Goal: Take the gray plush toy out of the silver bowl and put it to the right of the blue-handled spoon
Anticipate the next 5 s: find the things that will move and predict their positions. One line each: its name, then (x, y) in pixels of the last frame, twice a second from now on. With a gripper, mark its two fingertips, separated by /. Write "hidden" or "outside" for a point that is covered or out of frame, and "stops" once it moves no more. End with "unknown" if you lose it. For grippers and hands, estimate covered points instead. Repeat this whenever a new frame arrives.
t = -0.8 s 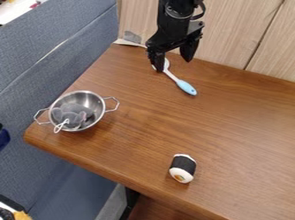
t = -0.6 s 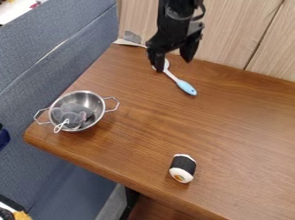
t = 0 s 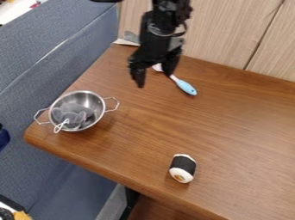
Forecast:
gray plush toy: (72, 115) (72, 115) (72, 115) (72, 116) (74, 115) (75, 114) (78, 113) (105, 90) (153, 64) (190, 69) (213, 74)
silver bowl with two handles: (77, 111) (77, 111) (77, 111) (76, 111) (74, 110) (73, 109) (76, 110) (87, 109) stops
black robot gripper: (141, 87)/(168, 76) (100, 102)/(124, 86) (69, 117)/(92, 98) (60, 127)/(81, 109) (65, 125)/(82, 111) (69, 121)/(81, 112) (73, 117)/(84, 110) (99, 93)/(109, 86) (144, 64)/(155, 58) (181, 70)/(192, 64) (202, 77)/(215, 70)

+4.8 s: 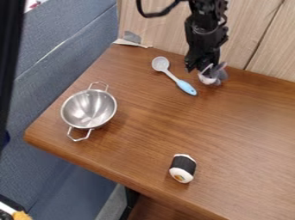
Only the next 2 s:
black robot gripper: (204, 73)/(214, 68) (200, 83)/(217, 72) (196, 81)/(219, 65) (191, 60)/(215, 41) (183, 44)/(207, 21)

